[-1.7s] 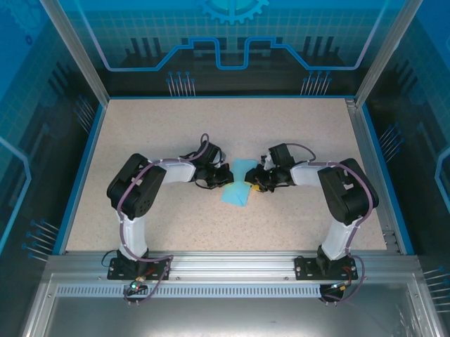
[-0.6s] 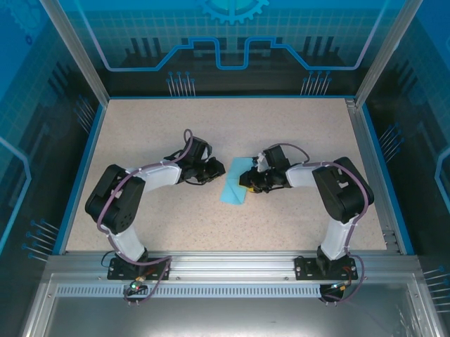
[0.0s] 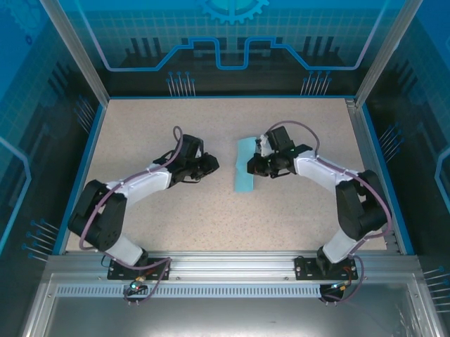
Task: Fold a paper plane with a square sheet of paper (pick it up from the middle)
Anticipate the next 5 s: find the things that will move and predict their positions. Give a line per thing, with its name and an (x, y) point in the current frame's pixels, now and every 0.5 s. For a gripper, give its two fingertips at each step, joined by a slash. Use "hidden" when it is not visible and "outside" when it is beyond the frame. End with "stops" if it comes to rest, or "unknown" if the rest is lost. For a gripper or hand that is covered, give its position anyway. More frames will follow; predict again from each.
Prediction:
light blue folded paper: (246, 164) (263, 166) (273, 170) (265, 176) (255, 184) (251, 187) (249, 186) (247, 185) stops
robot's left gripper: (213, 167)/(217, 165) (198, 168)/(203, 165) (193, 173)/(199, 169) (180, 177)/(187, 172) (180, 178)/(186, 173) (200, 177)/(208, 172) (225, 174)/(232, 170) (233, 170)/(239, 167) stops
robot's right gripper: (248, 171)/(249, 171) (272, 168)/(273, 168) (275, 168)/(276, 168) (264, 177)/(266, 177) (242, 189)/(247, 188) (245, 184)/(252, 186) (248, 198)/(252, 200) (249, 188)/(258, 191) (258, 193)/(274, 198) (254, 195)/(267, 201) (255, 196)/(266, 202)

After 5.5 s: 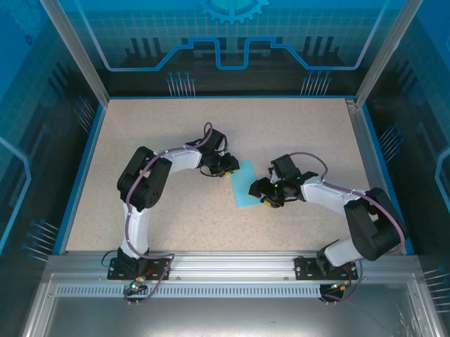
robot's left gripper: (232, 172)/(237, 170) (232, 172)/(237, 170) (232, 172)/(237, 170) (232, 172)/(237, 170) (232, 172)/(237, 170) (232, 172)/(237, 170) (232, 173)/(237, 170) (232, 173)/(237, 170) (232, 173)/(238, 170) (231, 164)/(239, 160) (234, 171)/(241, 167)
robot's right gripper: (251, 194)/(261, 201) (239, 201)/(249, 208) (241, 192)/(252, 200) (249, 190)/(261, 197) (257, 187)/(270, 193) (259, 188)/(271, 194) (254, 181)/(265, 188) (255, 178)/(261, 181) (258, 181)/(259, 182) (260, 186)/(260, 186) (254, 194)/(254, 194)

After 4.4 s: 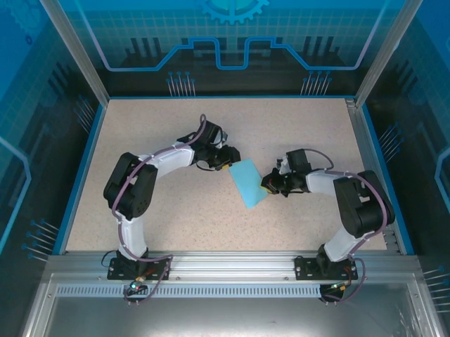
robot's left gripper: (231, 165)/(239, 161) (233, 169)/(241, 165) (234, 178)/(240, 175) (236, 176)/(242, 173) (234, 174)/(243, 172) (240, 193)/(252, 197) (245, 205)/(257, 216) (247, 202)/(252, 207) (248, 201)/(248, 201) (243, 194)/(243, 194) (245, 196)/(245, 196)
robot's right gripper: (261, 186)/(261, 186) (255, 193)/(255, 193) (250, 193)/(254, 196) (249, 185)/(254, 189) (251, 189)/(254, 190) (252, 187)/(255, 189) (251, 187)/(254, 189) (251, 187)/(254, 190) (254, 187)/(258, 191) (262, 183)/(267, 187) (266, 173)/(272, 177)

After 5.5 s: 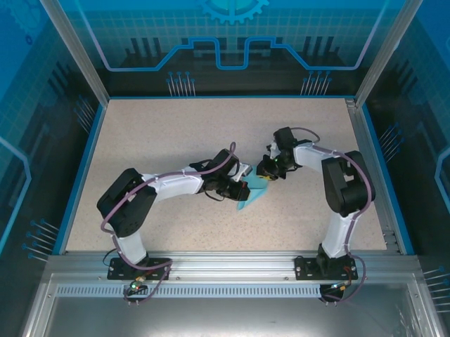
robot's left gripper: (248, 197)/(248, 197) (248, 199)/(249, 200) (244, 196)/(245, 196) (239, 196)/(240, 196) stops
robot's right gripper: (257, 175)/(261, 177) (248, 177)/(251, 178) (244, 178)/(247, 178) (243, 177)/(247, 178) (243, 177)/(247, 178) (244, 177)/(247, 178) (244, 177)/(247, 178) (244, 177)/(247, 178) (248, 168)/(252, 169) (247, 174)/(250, 175) (249, 175)/(251, 176)

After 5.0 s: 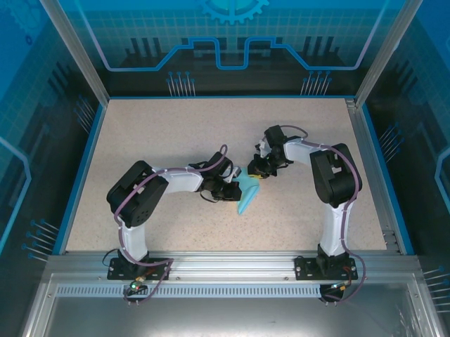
robot's right gripper: (249, 175)/(251, 176) (249, 175)/(251, 176) (249, 175)/(251, 176) (248, 175)/(251, 176) (255, 164)/(256, 164) (244, 207)/(245, 207) (238, 210)/(239, 211) (238, 213)/(239, 213) (239, 207)/(240, 207) (242, 205)/(243, 206) (245, 202)/(246, 203)

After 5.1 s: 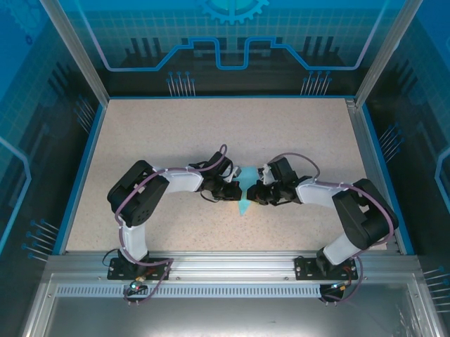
robot's left gripper: (239, 199)/(240, 199) (239, 199)/(240, 199) (239, 199)/(240, 199) (239, 199)/(240, 199) (239, 199)/(240, 199) (239, 199)/(240, 199) (239, 199)/(240, 199) (238, 199)/(241, 199) (234, 190)/(241, 190) (246, 208)/(250, 208) (242, 210)/(246, 210)
robot's right gripper: (246, 198)/(248, 199) (248, 196)/(250, 197) (253, 188)/(255, 189) (254, 188)/(255, 189) (256, 184)/(257, 184) (255, 186)/(257, 187) (254, 181)/(255, 181) (253, 191)/(253, 191) stops

